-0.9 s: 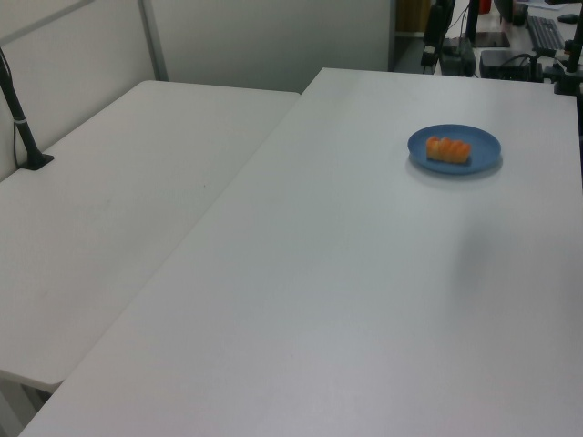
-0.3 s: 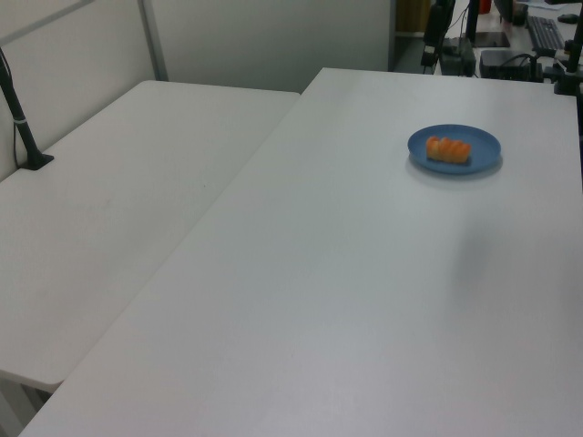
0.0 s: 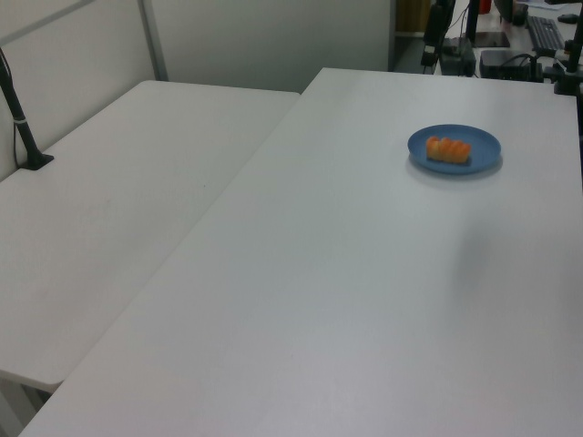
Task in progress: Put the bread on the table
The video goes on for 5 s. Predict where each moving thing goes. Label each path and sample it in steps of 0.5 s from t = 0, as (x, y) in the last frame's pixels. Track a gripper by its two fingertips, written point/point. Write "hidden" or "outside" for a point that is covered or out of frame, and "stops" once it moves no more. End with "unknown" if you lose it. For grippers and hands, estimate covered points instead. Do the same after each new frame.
small golden bread loaf: (448, 150) (448, 150) (448, 150) (448, 150) (448, 150) (448, 150) (448, 150) (449, 148) (443, 139) (425, 105) (394, 88)
gripper: (434, 54)/(426, 66) (441, 65)/(433, 80) (446, 87)/(438, 103) (460, 94)/(457, 109) (462, 99)/(456, 115) (459, 121)/(451, 138) (458, 134)/(450, 152) (455, 142)/(450, 152) (449, 136)/(446, 142) (431, 103)/(427, 108) (398, 86)/(394, 90)

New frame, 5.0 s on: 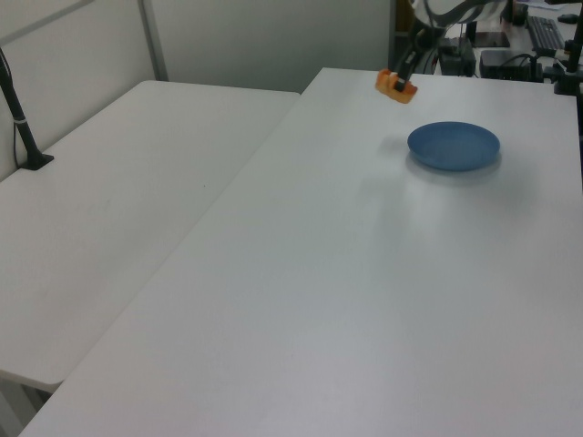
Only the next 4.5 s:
small golden bread loaf: (396, 86) (356, 106) (349, 121) (346, 129) stops
gripper: (401, 86)/(397, 90) (360, 107)/(356, 113) (352, 121)/(348, 129) (350, 112)/(343, 128) (351, 73)/(338, 90) (387, 38)/(372, 46) (457, 13)/(434, 14) (477, 34)/(455, 40) (452, 68)/(438, 80) (443, 63)/(432, 76)

